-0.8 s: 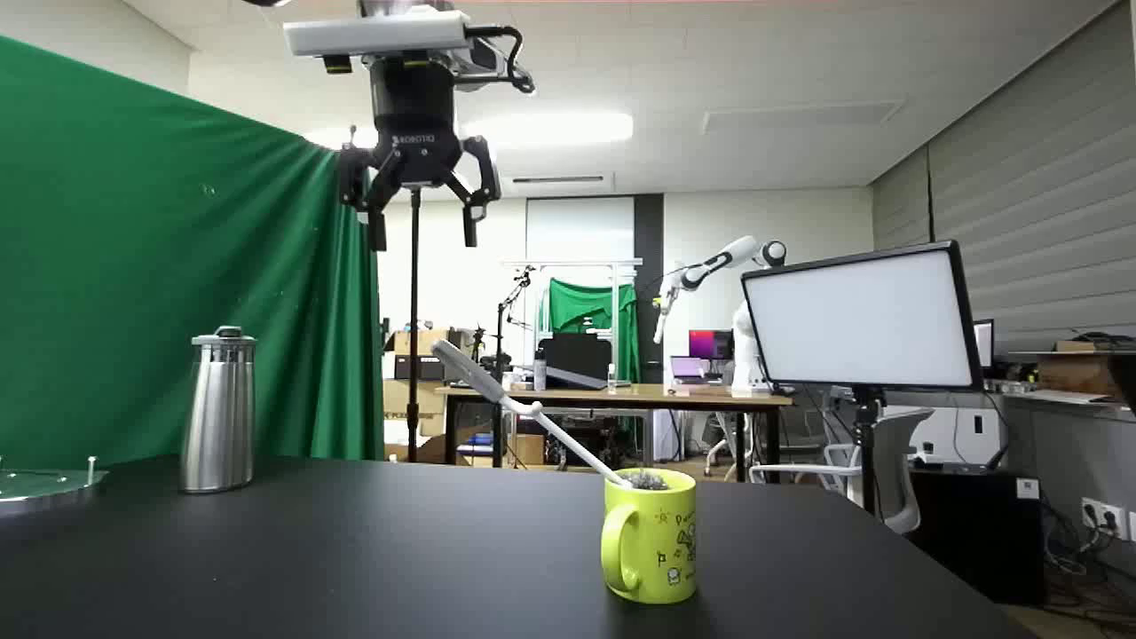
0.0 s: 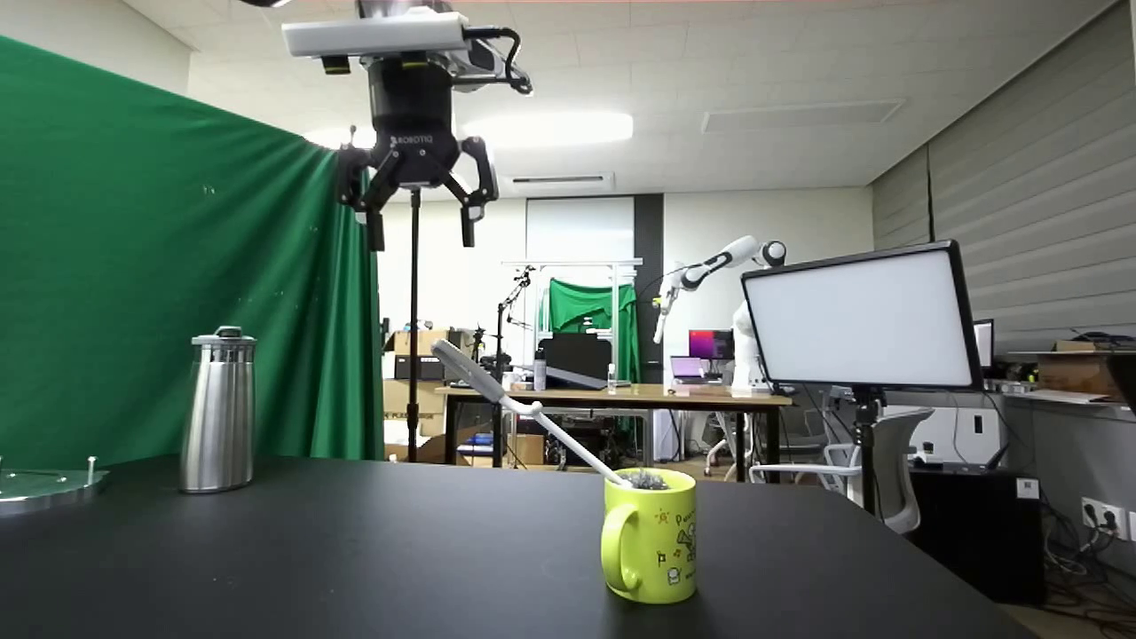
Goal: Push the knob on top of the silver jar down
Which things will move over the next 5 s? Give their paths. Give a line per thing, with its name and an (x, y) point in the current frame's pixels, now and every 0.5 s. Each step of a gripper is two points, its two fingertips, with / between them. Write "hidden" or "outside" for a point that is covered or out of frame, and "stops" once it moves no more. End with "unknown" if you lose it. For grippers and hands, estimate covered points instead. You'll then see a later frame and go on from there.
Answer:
black robot gripper: (378, 250)/(467, 247) (358, 249)/(419, 245) (340, 257)/(375, 254) (322, 269)/(333, 269) (309, 277)/(313, 277) (281, 286)/(287, 286) (236, 300)/(241, 300) (224, 317)/(230, 317) (227, 324)/(238, 325) (231, 309)/(256, 312) (235, 294)/(275, 300)

